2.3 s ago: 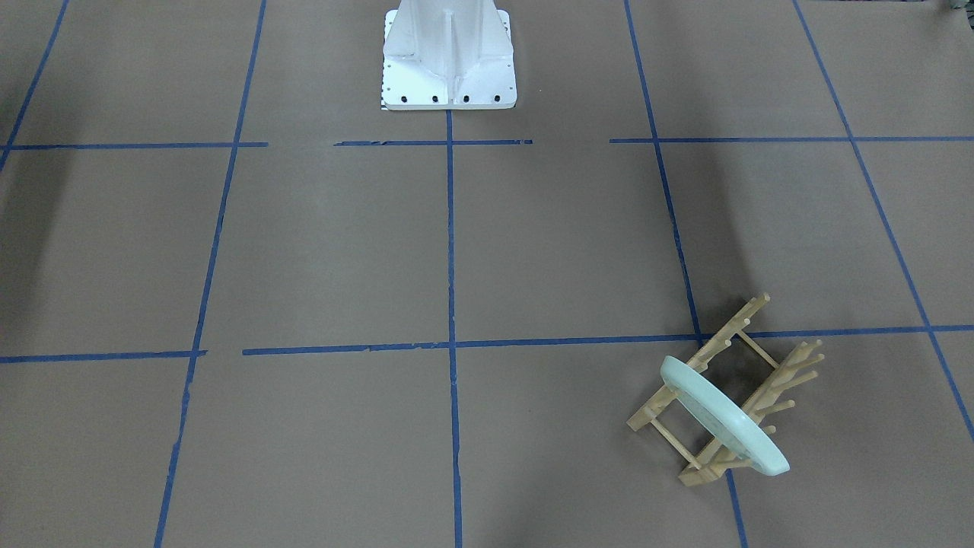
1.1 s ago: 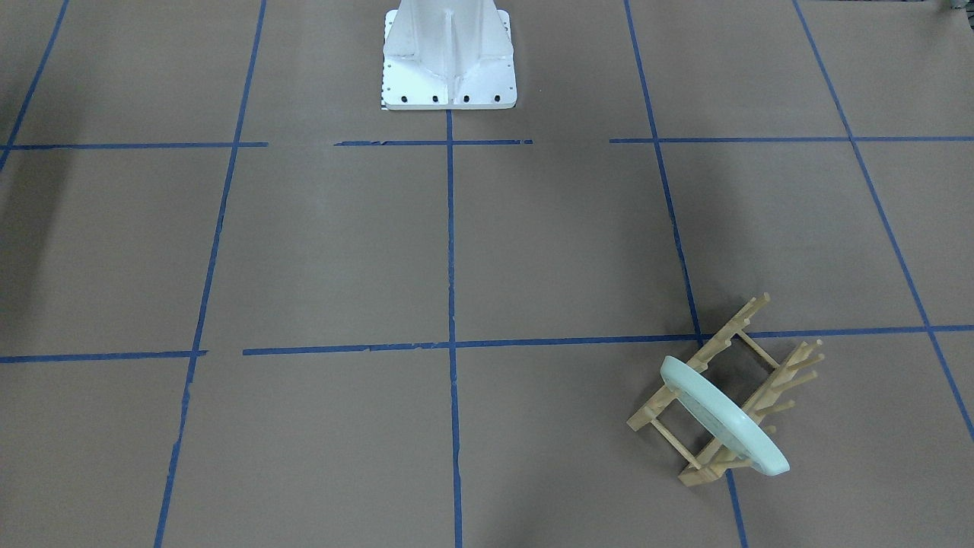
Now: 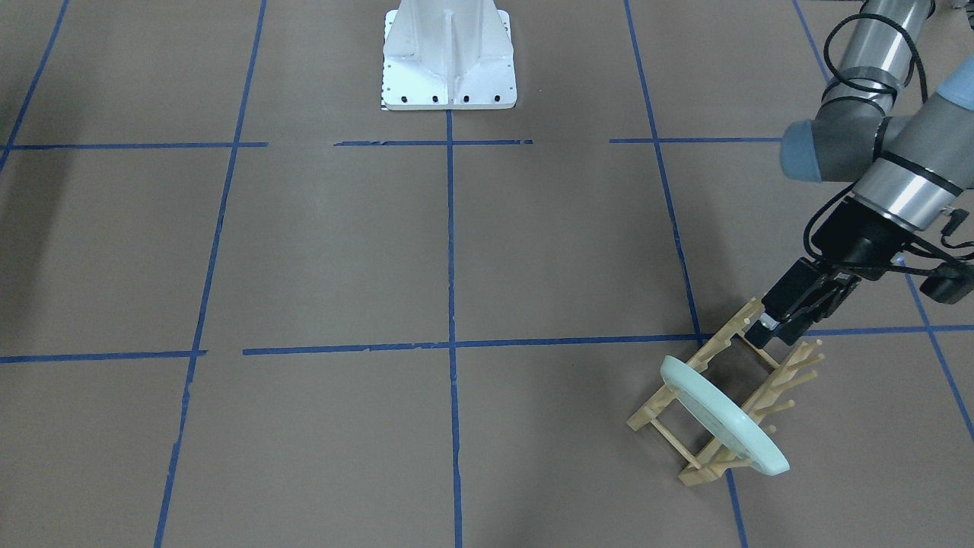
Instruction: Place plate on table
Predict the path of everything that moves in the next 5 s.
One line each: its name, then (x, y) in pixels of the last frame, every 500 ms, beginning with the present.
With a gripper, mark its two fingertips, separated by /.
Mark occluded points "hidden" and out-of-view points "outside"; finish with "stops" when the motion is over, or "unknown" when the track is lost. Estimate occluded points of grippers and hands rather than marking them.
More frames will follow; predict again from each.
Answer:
pale green plate: (724, 416) (724, 416) (724, 416) (740, 419) (759, 424) (780, 411) (809, 359) (789, 310) (690, 270) (624, 241) (596, 225)
robot's left gripper: (784, 342)/(754, 343) (740, 369)/(714, 379) (726, 389)/(702, 401) (712, 401)/(707, 403) (722, 404)/(718, 406) (787, 405)/(783, 407) (817, 354)/(813, 355) (782, 260)/(773, 260) (628, 229)/(618, 229) (579, 213)/(571, 213) (553, 201)/(546, 201)

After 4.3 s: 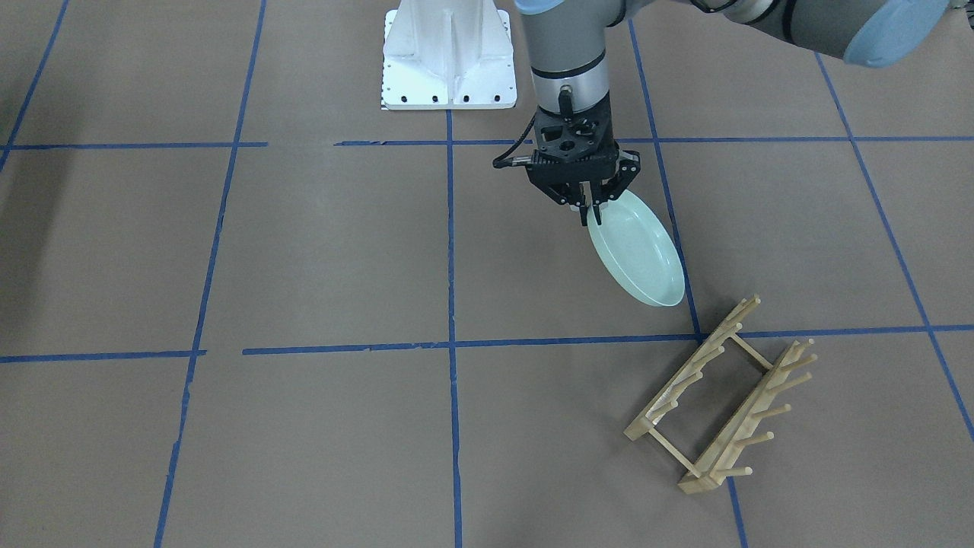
pale green plate: (636, 248) (609, 232) (583, 218) (584, 220) stops
robot's left gripper: (597, 222)/(588, 222) (563, 207)/(556, 207) (543, 194)/(536, 194) (553, 186)/(508, 183) (609, 202)/(545, 195) (775, 248)/(695, 220) (911, 268)/(836, 240) outside/(972, 229) outside outside outside

